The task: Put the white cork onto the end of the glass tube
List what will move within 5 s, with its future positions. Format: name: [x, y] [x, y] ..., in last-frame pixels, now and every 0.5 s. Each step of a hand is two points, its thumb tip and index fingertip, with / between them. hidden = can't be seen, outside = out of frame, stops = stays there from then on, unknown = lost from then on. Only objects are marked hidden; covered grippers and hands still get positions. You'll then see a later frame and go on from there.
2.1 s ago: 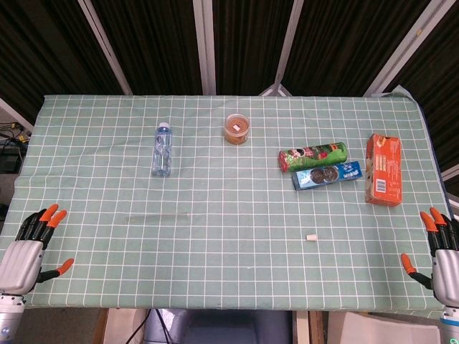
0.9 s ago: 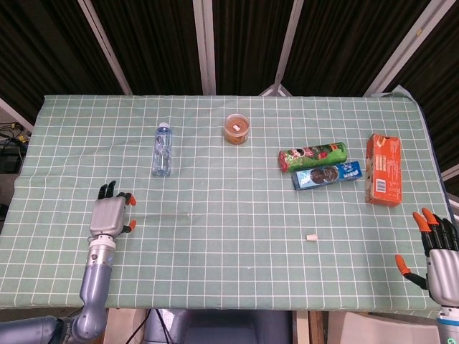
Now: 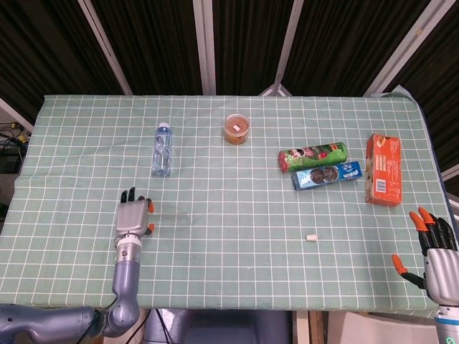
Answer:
clear glass tube: [157, 216] [157, 216] [157, 216] [158, 214] [162, 208] [168, 202] [173, 194] [178, 187] [177, 185] [173, 184] [171, 183]
left robot hand: [152, 226]/[151, 211] [156, 224]/[155, 211] [157, 223]/[156, 212] [160, 218]/[160, 209] [165, 212]/[165, 202] [167, 207]/[168, 198] [175, 200]/[176, 191] [179, 192]/[181, 183] [178, 190]/[179, 180] [173, 189]/[174, 180] [171, 188]/[173, 178]
right robot hand: [394, 255]/[411, 213] [394, 255]/[411, 213] [394, 255]/[411, 212] [394, 255]/[412, 212] [394, 255]/[411, 212] [394, 255]/[410, 213] [381, 248]/[395, 207] [355, 241]/[360, 205] [333, 243]/[330, 218] [324, 245]/[320, 228] [321, 244]/[318, 229]

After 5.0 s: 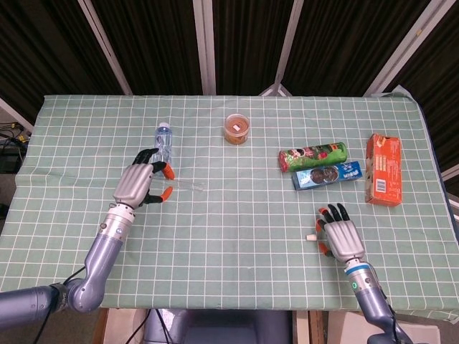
clear glass tube: [171, 183] [169, 182] [167, 181] [166, 180] [167, 180] [175, 179] [196, 179] [218, 181] [222, 182] [225, 184] [226, 184]
white cork: [311, 237] [311, 237] [311, 237] [311, 237] [313, 236] [320, 216] [328, 187] hidden hidden hidden hidden
left robot hand: [171, 188]/[173, 178] [169, 186]/[171, 177] [168, 185]/[169, 176] [167, 184]/[169, 175] [168, 184]/[170, 175] [178, 184]/[178, 175] [199, 184]/[199, 176] [221, 188]/[220, 179] [224, 188]/[223, 180] [229, 190]/[227, 181] [228, 190]/[226, 181]
right robot hand: [321, 244]/[318, 229] [318, 243]/[316, 231] [316, 242]/[314, 232] [315, 242]/[313, 234] [315, 240]/[315, 231] [322, 221]/[323, 212] [325, 186]/[326, 176] [311, 172]/[309, 160] [298, 172]/[294, 161] [293, 174]/[288, 162] [288, 174]/[283, 162]

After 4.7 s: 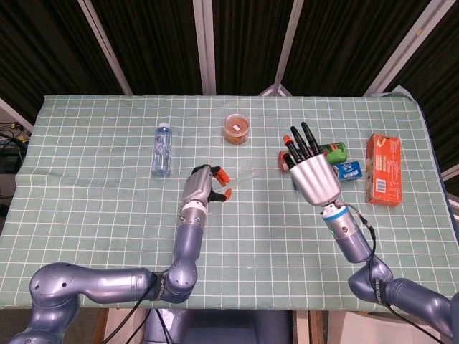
right robot hand: [292, 174]/[287, 163] [285, 174]/[280, 162] [279, 176]/[274, 164] [273, 178]/[268, 167] [270, 179]/[265, 168] stops

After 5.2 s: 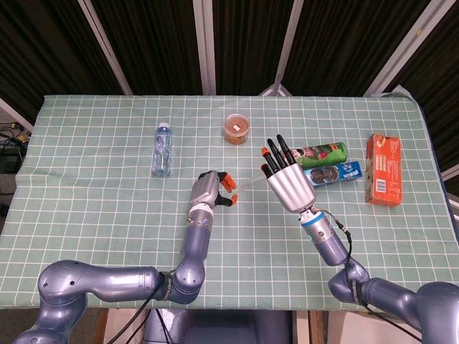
clear glass tube: [237, 188] [238, 188] [240, 188] [240, 188] [240, 187] [238, 185] [233, 183] [229, 183] [222, 183] [211, 189] [202, 206]
white cork: hidden hidden hidden hidden hidden hidden [268, 179] [264, 178] [256, 178] [245, 185] [237, 206]
left robot hand: [237, 195]/[235, 188] [238, 196]/[236, 188] [240, 196]/[239, 188] [241, 193]/[240, 186] [241, 192]/[240, 185] [239, 189]/[238, 181] [233, 188]/[232, 179] [229, 188]/[228, 179] [220, 188]/[219, 179] [209, 194]/[209, 185] [201, 210]/[202, 201]
right robot hand: [270, 182]/[264, 171] [269, 183]/[263, 172] [268, 183]/[262, 173] [269, 183]/[263, 171] [271, 183]/[260, 165] [274, 184]/[259, 161] [277, 185]/[261, 161] [280, 185]/[264, 161] [291, 183]/[277, 157] [309, 179]/[298, 152] [318, 176]/[310, 147]

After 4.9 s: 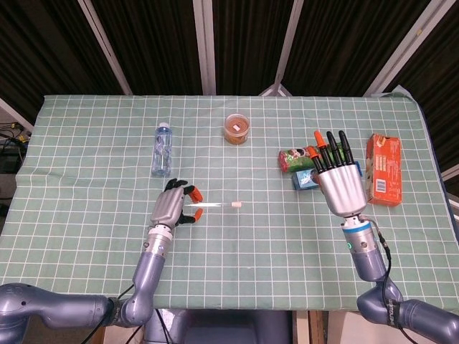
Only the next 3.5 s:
clear glass tube: [202, 205] [203, 210] [207, 213] [204, 214] [201, 216] stops
white cork: [237, 204] [238, 211] [242, 215] [239, 216] [236, 217] stops
left robot hand: [201, 209]/[201, 200] [204, 214]/[204, 206] [208, 217]/[209, 209] [206, 218]/[207, 210] [201, 220]/[201, 211] [195, 219]/[195, 207] [179, 211]/[177, 186] [158, 201]/[154, 161]
right robot hand: [318, 176]/[309, 148] [319, 176]/[312, 145] [319, 176]/[311, 145] [320, 177]/[312, 146] [321, 179]/[314, 148] [323, 182]/[316, 151] [336, 192]/[336, 157] [353, 203]/[362, 161]

